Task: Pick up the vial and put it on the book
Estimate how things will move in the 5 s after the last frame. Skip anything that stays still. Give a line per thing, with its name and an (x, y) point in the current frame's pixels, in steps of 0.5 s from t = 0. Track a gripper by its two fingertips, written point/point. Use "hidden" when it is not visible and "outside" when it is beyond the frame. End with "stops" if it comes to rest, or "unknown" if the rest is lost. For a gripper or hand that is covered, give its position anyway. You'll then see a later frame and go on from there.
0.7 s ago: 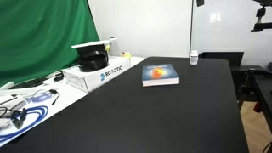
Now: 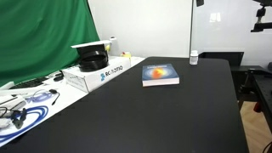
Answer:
gripper: (200, 5)/outside (191, 2)/outside outside outside outside outside (191, 15)/(183, 17) (196, 31)/(188, 34) (196, 31)/(188, 34) (196, 32)/(188, 35) (197, 37)/(189, 40)

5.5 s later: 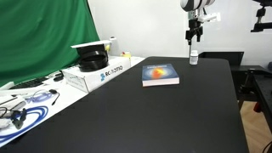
small white vial: (194, 57) (194, 57) (194, 57) (193, 57) (193, 57) (182, 50) (174, 51) (170, 57) (165, 63) stops
gripper: (198, 42)/(191, 45) (201, 46)/(193, 49) (200, 49)/(192, 52) (198, 52)/(193, 54) (196, 52)/(192, 54) (185, 46)/(181, 47) (169, 41)/(166, 42) (162, 48)/(159, 49) (166, 58)/(163, 60) (168, 53)/(164, 56) (174, 35)/(170, 37)

